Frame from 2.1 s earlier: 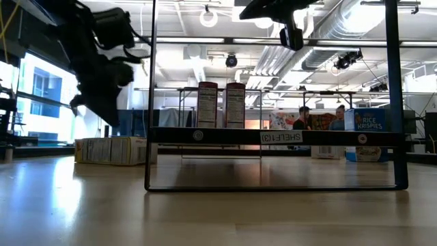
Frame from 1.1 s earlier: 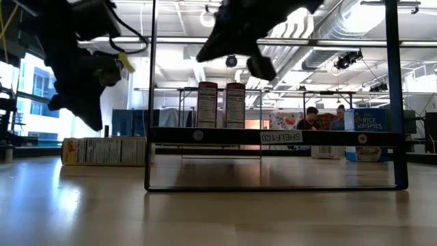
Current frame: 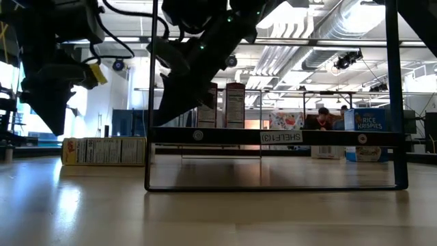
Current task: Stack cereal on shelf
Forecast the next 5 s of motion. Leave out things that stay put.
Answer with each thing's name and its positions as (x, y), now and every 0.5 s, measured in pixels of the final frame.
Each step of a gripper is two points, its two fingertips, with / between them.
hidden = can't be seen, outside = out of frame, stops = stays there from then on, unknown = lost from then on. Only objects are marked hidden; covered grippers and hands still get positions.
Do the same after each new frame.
yellow Corn Pops cereal box: (107, 151) (107, 151) (108, 150) (116, 144) (132, 125) (146, 127) stops
black metal shelf: (275, 116) (275, 116) (276, 116) (281, 116) (296, 116) stops
robot's left gripper: (61, 135)/(61, 135) (51, 135)/(51, 135) (63, 149)/(63, 149) (86, 130)/(86, 130) (122, 97)/(122, 97) (145, 99)/(145, 99) (139, 82)/(139, 82) (128, 61)/(128, 61) (123, 52)/(123, 49) (131, 70)/(131, 42) (133, 73)/(152, 53)
robot's right gripper: (156, 123)/(156, 123) (157, 140)/(157, 140) (155, 148)/(155, 148) (157, 150)/(157, 150) (161, 148)/(161, 148) (160, 146)/(160, 146) (168, 143)/(168, 143) (198, 98)/(198, 98) (257, 71)/(257, 71) (272, 49)/(272, 49) (278, 54)/(278, 54)

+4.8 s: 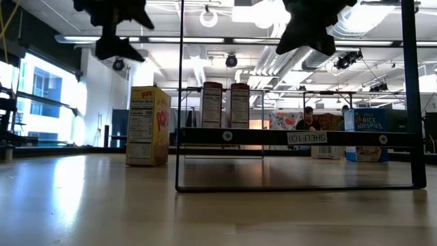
yellow Corn Pops cereal box: (148, 126) (148, 126) (148, 126) (147, 126) (145, 118) (183, 44) (193, 64) (203, 84) (213, 95) (223, 94) (221, 94)
robot's left gripper: (144, 61)/(153, 30) (139, 82)/(165, 67) (141, 96)/(172, 84) (137, 116)/(167, 110) (142, 109)/(158, 104) (173, 46)/(185, 33) (190, 85)/(204, 74) (189, 88)/(208, 74) (199, 81)/(220, 63) (202, 57)/(220, 36) (176, 20)/(177, 18)
robot's right gripper: (276, 52)/(276, 52) (278, 54)/(278, 54) (279, 55)/(279, 55) (279, 56)/(279, 56) (278, 56)/(278, 56) (276, 55)/(276, 55) (273, 52)/(273, 52) (271, 51)/(271, 51) (271, 51)/(271, 51) (268, 47)/(268, 47) (267, 41)/(267, 41)

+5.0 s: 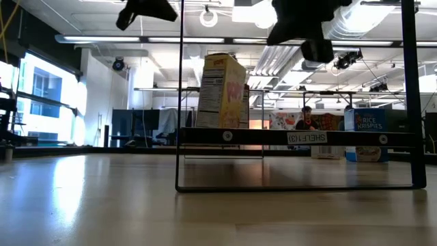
robot's left gripper: (176, 20)/(177, 18) (162, 11)/(162, 11) (159, 11)/(159, 11) (159, 15)/(159, 15) (159, 16)/(159, 16) (159, 16)/(159, 16) (159, 17)/(159, 17) (159, 16)/(159, 16) (156, 8)/(156, 8) (159, 1)/(159, 0) (159, 1)/(159, 1)
robot's right gripper: (267, 41)/(267, 41) (218, 60)/(218, 60) (213, 71)/(213, 71) (208, 84)/(208, 84) (212, 96)/(212, 96) (212, 102)/(212, 102) (223, 102)/(223, 102) (245, 95)/(245, 95) (318, 60)/(318, 60) (323, 73)/(333, 78) (358, 106)/(363, 109)

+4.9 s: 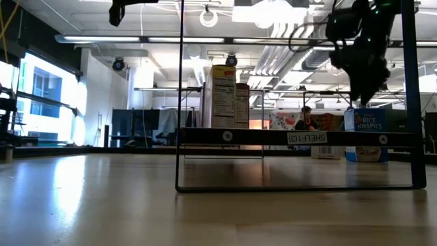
blue Rice Krispies cereal box: (366, 135) (366, 135) (367, 134) (358, 111) (333, 60) (319, 44) (318, 67) (313, 76) (314, 77) (311, 76) (308, 76)
robot's right gripper: (351, 101)/(361, 105) (367, 115)/(360, 116) (373, 126)/(362, 126) (372, 111)/(370, 114) (337, 32)/(340, 38) (332, 8)/(341, 15) (309, 41)/(321, 46) (313, 49)/(325, 54) (308, 48)/(330, 57) (304, 40)/(329, 52) (298, 35)/(332, 54)

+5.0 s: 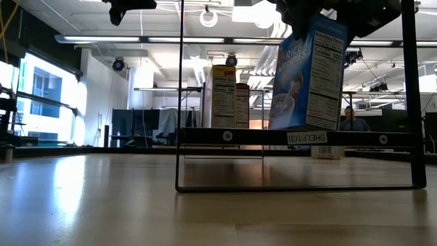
robot's left gripper: (156, 7)/(156, 7) (156, 6)/(156, 6) (156, 6)/(156, 6) (158, 1)/(158, 1) stops
robot's right gripper: (298, 35)/(332, 54) (286, 20)/(321, 43) outside/(337, 23) outside outside outside outside outside outside stops

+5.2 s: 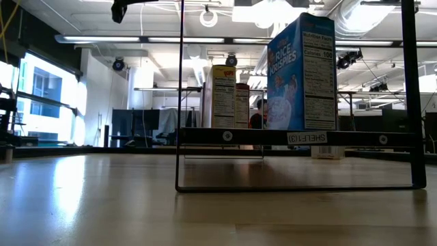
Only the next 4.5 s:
robot's left gripper: outside outside outside (158, 3)/(158, 3) (157, 5)/(157, 5) (157, 5)/(157, 5) (157, 5)/(157, 5) outside outside outside

